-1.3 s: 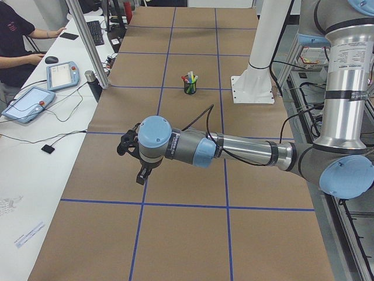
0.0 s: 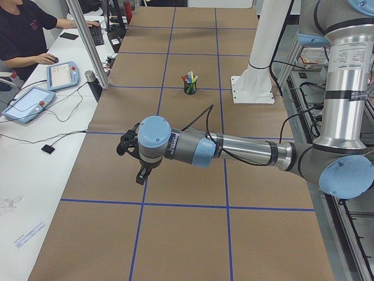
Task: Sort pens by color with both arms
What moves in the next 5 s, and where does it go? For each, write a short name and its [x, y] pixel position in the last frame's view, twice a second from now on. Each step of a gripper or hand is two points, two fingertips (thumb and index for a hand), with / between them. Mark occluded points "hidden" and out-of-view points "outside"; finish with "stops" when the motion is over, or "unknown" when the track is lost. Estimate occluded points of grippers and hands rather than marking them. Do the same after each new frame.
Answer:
robot's right gripper: [173, 5]/[172, 1] [162, 15]/[162, 11] [158, 24]/[159, 21] [160, 38]/[161, 36] [165, 51]/[167, 49] [169, 58]/[171, 55] [176, 67]/[177, 63] [181, 72]/[182, 68] [182, 73]/[183, 70] [185, 75]/[186, 72] [186, 76]/[188, 73]

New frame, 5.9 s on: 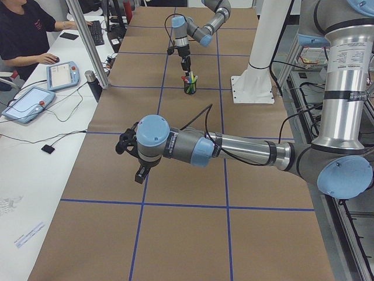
hand on the left: [54, 57]/[59, 60] [54, 57]/[59, 60] [54, 57]/[59, 60] [54, 57]/[59, 60] [54, 57]/[58, 60] [54, 57]/[58, 60] [54, 57]/[58, 60] [54, 57]/[58, 60] [54, 57]/[58, 60] [49, 57]/[52, 59] [43, 56]/[45, 59]
hand on the right: [86, 26]/[92, 24] [86, 26]/[92, 24] [86, 26]/[92, 24] [86, 26]/[93, 24] [86, 26]/[93, 24] [86, 26]/[93, 24] [86, 26]/[93, 24] [86, 26]/[93, 24] [86, 26]/[92, 24] [82, 26]/[87, 24] [78, 27]/[82, 25]

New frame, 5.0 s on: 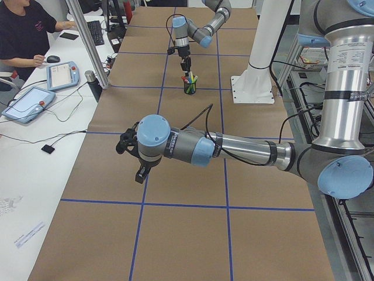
blue pen: [191, 83] [191, 83] [191, 83] [191, 83] [191, 83] [190, 82] [190, 81] [190, 79] [189, 72] [189, 65] hidden
hand on the left: [43, 56]/[44, 59] [42, 56]/[43, 59] [41, 56]/[42, 59] [35, 62]/[37, 65] [28, 71]/[31, 73] outside outside outside outside outside outside
robot's left gripper: [143, 177]/[154, 158] [143, 178]/[154, 158] [143, 178]/[154, 158] [143, 178]/[154, 158] [143, 178]/[154, 158] [143, 178]/[154, 158] [143, 178]/[154, 158] [143, 178]/[154, 158] [143, 178]/[154, 158] [142, 175]/[153, 156] [135, 156]/[144, 137]
robot's right gripper: [187, 77]/[189, 75] [187, 77]/[189, 75] [187, 77]/[189, 75] [187, 77]/[189, 76] [187, 77]/[189, 76] [188, 77]/[188, 76] [188, 76]/[188, 76] [187, 74]/[188, 73] [187, 68]/[188, 68] [185, 57]/[186, 57] [175, 44]/[176, 44]

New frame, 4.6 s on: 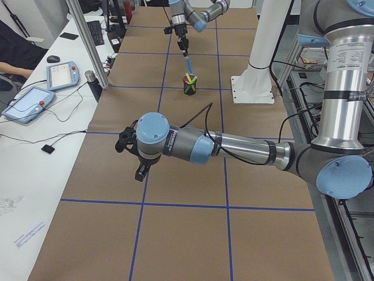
blue pen: [189, 64] hidden hidden hidden hidden [157, 72] [158, 73] [159, 75] stops
robot's left gripper: [141, 174]/[152, 154] [135, 151]/[143, 132] [143, 121]/[147, 103] [158, 94]/[159, 79] [170, 85]/[170, 72] [174, 84]/[174, 71] [176, 82]/[176, 71] [179, 83]/[180, 72] [182, 83]/[183, 72] [184, 84]/[184, 74] [185, 84]/[186, 75]
robot's right gripper: [185, 55]/[185, 55] [172, 42]/[173, 42] [158, 40]/[159, 40] [154, 48]/[155, 47] [154, 59]/[155, 58] [157, 68]/[158, 66] [160, 70]/[160, 69] [163, 72]/[163, 71] [164, 74]/[165, 71] [163, 71]/[165, 66] [160, 62]/[162, 57]

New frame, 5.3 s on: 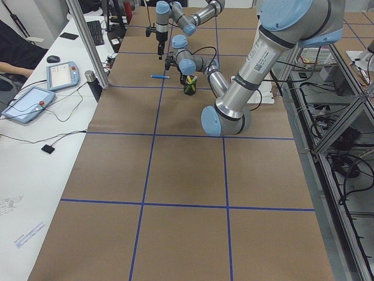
white marker with red cap: [188, 84] [188, 84] [188, 84] [188, 84] [188, 84] [188, 84] [188, 84] [188, 83] [188, 83] [188, 78] [188, 72]
robot's left gripper: [184, 85]/[186, 77] [184, 83]/[186, 76] [184, 84]/[186, 78] [185, 83]/[187, 77] [185, 82]/[187, 76] [183, 82]/[185, 77] [182, 82]/[184, 77] [182, 82]/[184, 78] [183, 81]/[184, 79] [183, 78]/[184, 76] [183, 71]/[184, 69]

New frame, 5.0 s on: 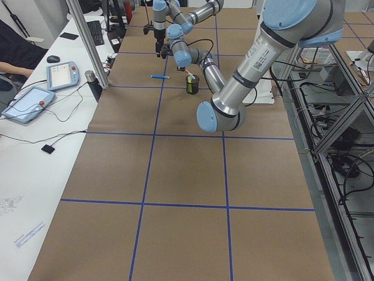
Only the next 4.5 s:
white marker with red cap: [188, 72] [178, 66] [169, 67] [160, 69] [150, 70] [153, 73] [154, 75] [155, 78] stops
robot's left gripper: [183, 71]/[184, 69] [174, 64]/[175, 62] [159, 66]/[160, 64] [149, 68]/[149, 65] [145, 68]/[146, 66] [146, 69]/[147, 67] [150, 71]/[150, 69] [153, 72]/[154, 70] [154, 73]/[155, 68] [152, 73]/[154, 66]
robot's right gripper: [159, 57]/[161, 51] [159, 57]/[161, 52] [161, 60]/[164, 55] [165, 60]/[168, 56] [171, 58]/[175, 55] [175, 59]/[180, 56] [177, 60]/[182, 57] stops

